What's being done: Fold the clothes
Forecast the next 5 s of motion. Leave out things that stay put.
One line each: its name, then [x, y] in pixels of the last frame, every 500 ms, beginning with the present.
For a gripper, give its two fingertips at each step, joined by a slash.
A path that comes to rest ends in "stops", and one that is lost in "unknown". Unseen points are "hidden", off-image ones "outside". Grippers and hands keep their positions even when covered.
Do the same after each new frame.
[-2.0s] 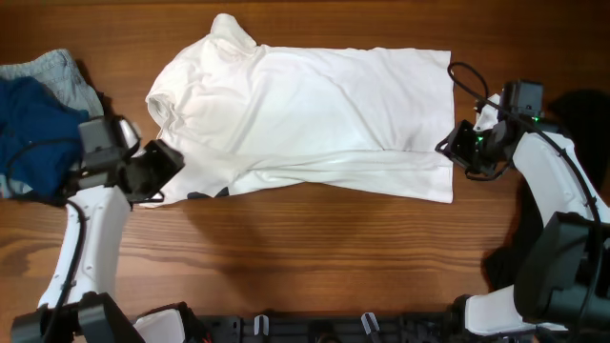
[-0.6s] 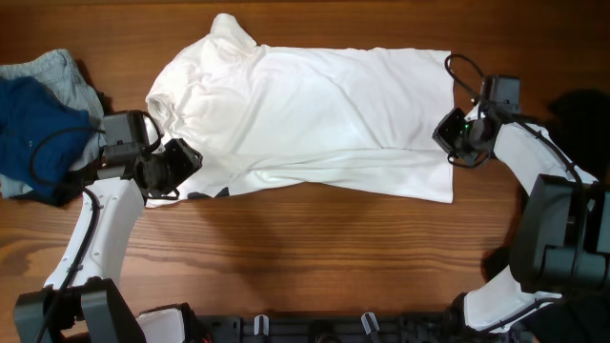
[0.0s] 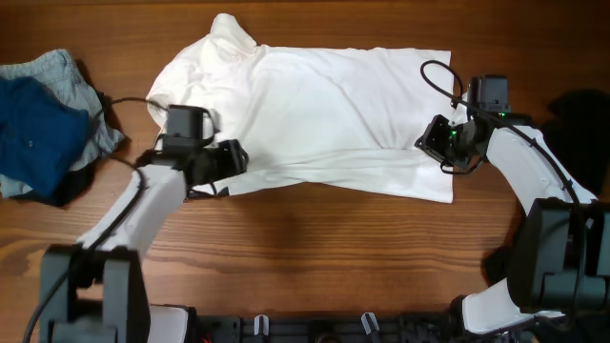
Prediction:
robot's left gripper: [222, 164]/[246, 158] [224, 167]/[243, 168] [224, 171]/[244, 174] [230, 170]/[238, 171] [234, 133]/[238, 133] [227, 167]/[243, 168] [231, 170]/[243, 171] [237, 171]/[240, 171] [237, 147]/[237, 147] [230, 177]/[252, 178] [235, 166]/[238, 167]

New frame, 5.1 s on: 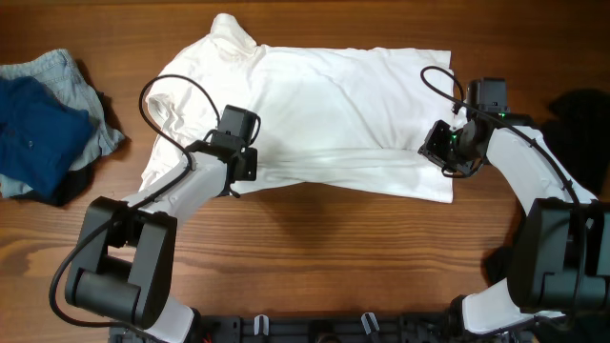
white T-shirt: [295, 119] [295, 119] [295, 119] [295, 119] [295, 119] [295, 119] [306, 135] [322, 147] stops
robot's left gripper: [233, 163]/[234, 163] [225, 121]/[235, 121] [209, 177]/[224, 177] [217, 173]/[232, 171] [212, 173]/[231, 170] [202, 177]/[223, 172] [204, 207]/[223, 202] [207, 197]/[228, 191] [167, 98]/[199, 86] [169, 95]/[195, 81] [198, 70]/[222, 58]
robot's right gripper: [421, 151]/[429, 157] [422, 150]/[430, 155] [440, 169]/[448, 175] [423, 148]/[431, 153] [445, 148]/[455, 155] [424, 162]/[438, 169] [444, 195]/[456, 203] [471, 192]/[485, 202] [467, 142]/[489, 154] stops

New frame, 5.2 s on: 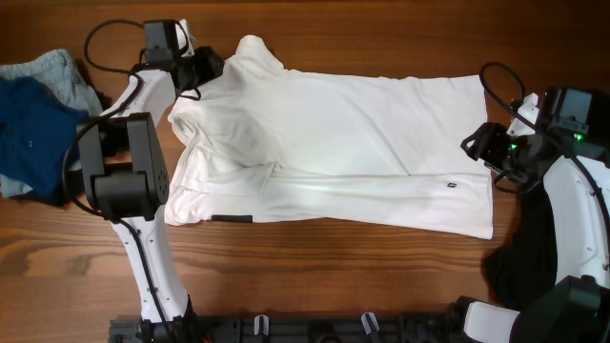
white T-shirt: [325, 150] [325, 150] [325, 150] [325, 150] [325, 150] [326, 156] [326, 173] [324, 179] stops
robot's left gripper: [209, 69]/[224, 63] [220, 75]/[220, 75] [218, 80]/[218, 79] [218, 86]/[218, 85] [218, 88]/[219, 88] [198, 72]/[198, 72] [184, 122]/[184, 122] [183, 134]/[183, 134] [198, 125]/[198, 125] [205, 124]/[205, 124] [205, 124]/[205, 124]
robot's right gripper: [464, 144]/[486, 157] [461, 139]/[485, 153] [471, 77]/[497, 92] [458, 71]/[478, 82] [472, 82]/[472, 82] [492, 90]/[492, 90] [518, 155]/[519, 155] [478, 160]/[496, 169] [456, 169]/[472, 179] [465, 173]/[481, 183] [467, 173]/[481, 184]

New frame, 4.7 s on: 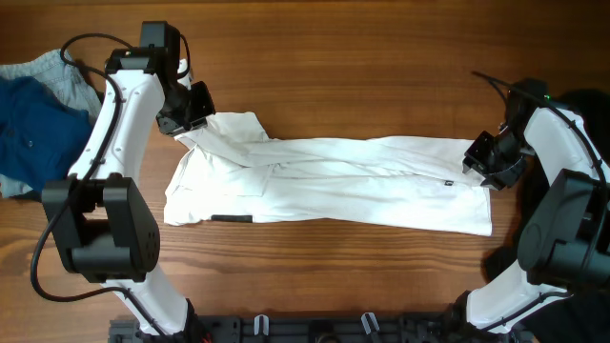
robot's left gripper: [205, 124]/[205, 124] [205, 124]/[205, 124] [205, 124]/[205, 124] [196, 124]/[196, 124] [190, 156]/[190, 156] [176, 167]/[183, 165] [210, 120]/[226, 115] [259, 145]/[272, 140] [262, 150]/[276, 146] [268, 157]/[270, 156] [271, 169]/[271, 169]
robot's right gripper: [467, 171]/[481, 183] [467, 172]/[480, 183] [474, 176]/[474, 176] [509, 156]/[510, 157] [507, 172]/[507, 172] [498, 177]/[511, 185] [498, 178]/[516, 188] stops

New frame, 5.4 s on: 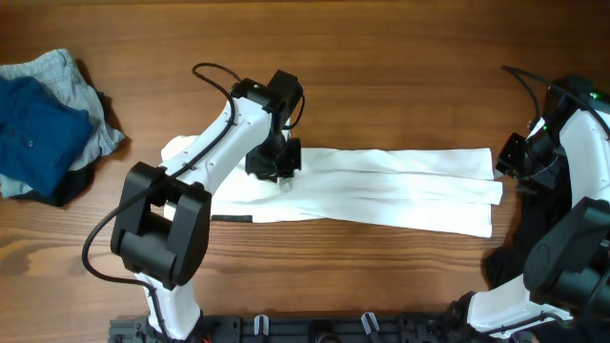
robot's left gripper: [278, 179]/[289, 179] [232, 161]/[256, 154] [208, 158]/[232, 149] [217, 166]/[217, 166] [210, 175]/[210, 175] [200, 155]/[215, 151] [211, 163]/[211, 163] [203, 180]/[204, 180] [197, 173]/[207, 171] [196, 175]/[213, 171] [190, 166]/[209, 160]
robot's right gripper: [499, 176]/[517, 186] [490, 184]/[519, 200] [471, 194]/[507, 214] [471, 192]/[506, 213] [471, 192]/[506, 213] [471, 192]/[506, 213] [471, 192]/[506, 213] [471, 192]/[506, 213] [470, 195]/[507, 216] [464, 184]/[500, 206] [472, 195]/[478, 198]

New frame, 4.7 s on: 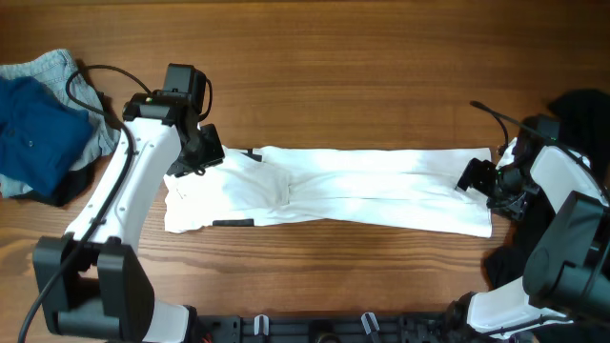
white T-shirt: [326, 187] [335, 186] [321, 186] [307, 186] [303, 186] stops
robot's left gripper: [192, 166]/[211, 160] [186, 170]/[205, 163] [170, 173]/[191, 163] [171, 173]/[191, 162] [171, 172]/[191, 162] [171, 172]/[191, 162] [171, 172]/[191, 161] [171, 172]/[192, 161] [165, 182]/[198, 164] [180, 205]/[218, 189] [217, 197]/[222, 195]
robot's right gripper: [459, 188]/[494, 209] [477, 197]/[477, 197] [460, 164]/[461, 165] [375, 169]/[376, 169] [357, 180]/[370, 179] [380, 155]/[391, 157] [321, 153]/[331, 153] [372, 188]/[385, 189] [325, 198]/[336, 196] [353, 161]/[373, 161] [354, 160]/[374, 160]

